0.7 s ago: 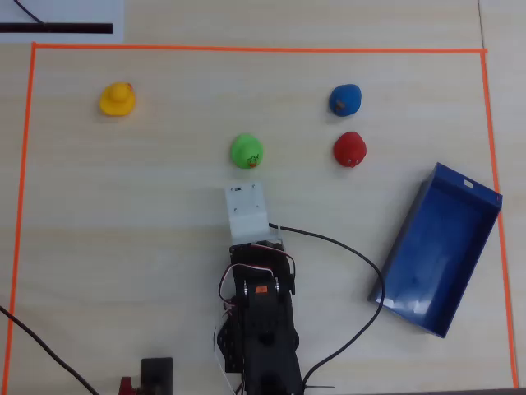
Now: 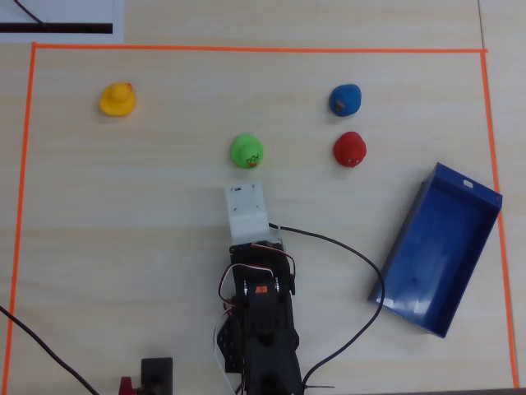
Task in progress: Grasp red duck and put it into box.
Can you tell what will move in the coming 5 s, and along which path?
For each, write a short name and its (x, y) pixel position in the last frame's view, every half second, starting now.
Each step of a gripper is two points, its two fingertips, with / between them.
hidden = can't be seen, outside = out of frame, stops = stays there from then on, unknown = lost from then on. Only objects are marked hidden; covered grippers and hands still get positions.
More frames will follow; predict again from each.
gripper: (256, 245)/(255, 245) (256, 245)/(255, 245) (256, 245)/(255, 245) (256, 245)/(255, 245) (254, 245)/(253, 245) (277, 187)/(267, 186) (366, 121)/(337, 113) (374, 150)/(345, 142) (369, 153)/(341, 146) (368, 152)/(359, 150) (387, 153)/(381, 151)

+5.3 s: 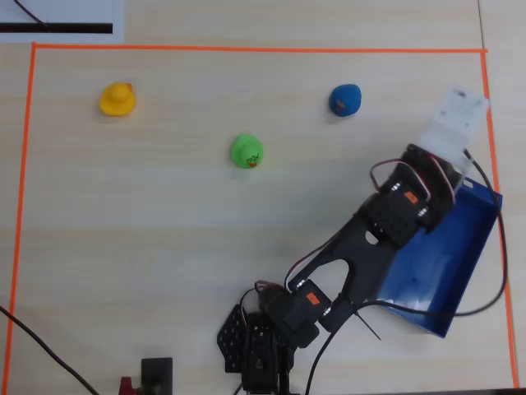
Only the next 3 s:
gripper: (441, 159)/(436, 155) (491, 231)/(486, 226) (473, 233)/(468, 229) (469, 232)/(451, 217) (398, 176)/(398, 176) (269, 236)/(269, 236) (259, 243)/(259, 243)

